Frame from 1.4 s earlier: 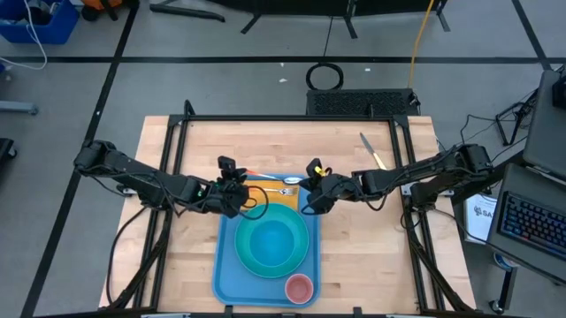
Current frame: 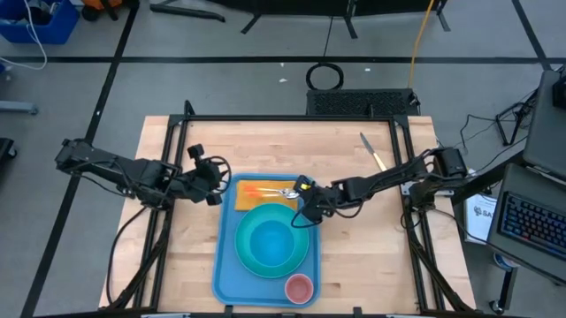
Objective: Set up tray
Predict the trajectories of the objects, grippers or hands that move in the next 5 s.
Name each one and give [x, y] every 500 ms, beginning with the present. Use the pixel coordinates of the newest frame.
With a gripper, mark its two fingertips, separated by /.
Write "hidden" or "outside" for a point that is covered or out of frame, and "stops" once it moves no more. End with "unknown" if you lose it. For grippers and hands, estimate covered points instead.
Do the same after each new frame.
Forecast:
robot's right gripper: [300, 195]/[300, 195] [299, 200]/[299, 200] [296, 199]/[296, 199] [296, 196]/[296, 196] [295, 198]/[295, 198] [293, 196]/[293, 196] [292, 200]/[292, 200] [292, 199]/[292, 199] [293, 200]/[291, 197] [295, 196]/[291, 188] [293, 189]/[291, 180]

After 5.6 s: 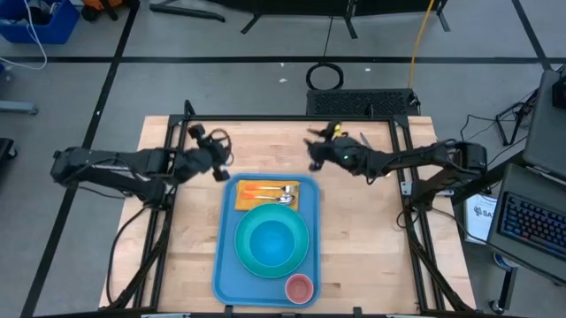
robot's left gripper: [227, 137]/[230, 143] [224, 114]/[229, 120] [235, 131]/[237, 136] [241, 160]/[242, 165] [238, 183]/[238, 183] [238, 189]/[238, 189] [242, 193]/[242, 193] [246, 194]/[246, 194] stops
robot's right gripper: [304, 138]/[307, 130] [313, 124]/[318, 117] [310, 152]/[311, 145] [308, 176]/[307, 171] [307, 188]/[307, 188] [303, 192]/[303, 192] [297, 197]/[297, 197] stops

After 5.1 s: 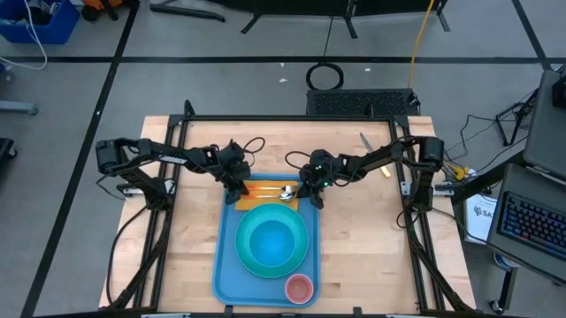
robot's left gripper: [247, 194]/[247, 194] [248, 191]/[248, 191] [247, 188]/[247, 188] [248, 182]/[249, 183] [247, 190]/[247, 190] [247, 194]/[247, 195] [248, 194]/[248, 194] [250, 192]/[250, 193] [252, 191]/[252, 192] [251, 189]/[251, 189] [253, 186]/[253, 187]

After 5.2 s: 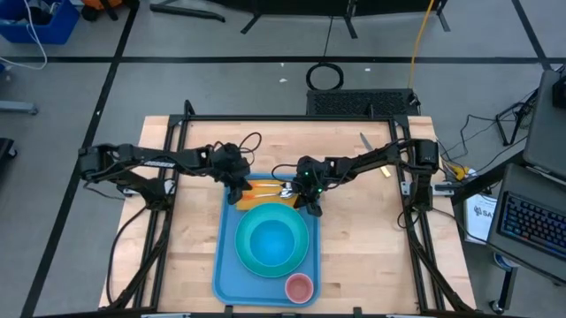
robot's left gripper: [252, 188]/[252, 188] [247, 201]/[247, 201] [247, 206]/[247, 206] [246, 206]/[246, 206] [247, 203]/[247, 203] [248, 200]/[248, 200] [247, 198]/[248, 198] [249, 196]/[249, 196] [253, 192]/[253, 192] [252, 194]/[252, 195] [253, 197]/[253, 197]

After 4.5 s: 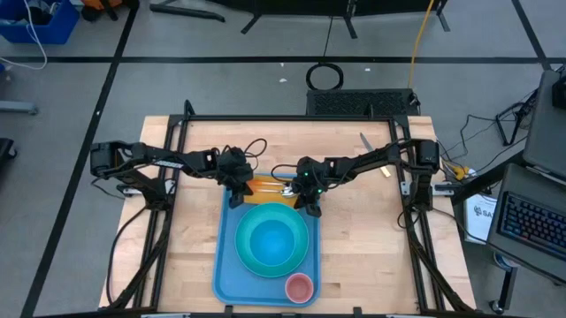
robot's right gripper: [298, 207]/[298, 207] [299, 207]/[299, 207] [299, 207]/[299, 207] [299, 207]/[299, 207] [299, 207]/[299, 207] [299, 207]/[299, 207] [300, 207]/[300, 207] [301, 205]/[301, 205] [289, 199]/[289, 199] [276, 199]/[276, 199] [274, 194]/[274, 194]

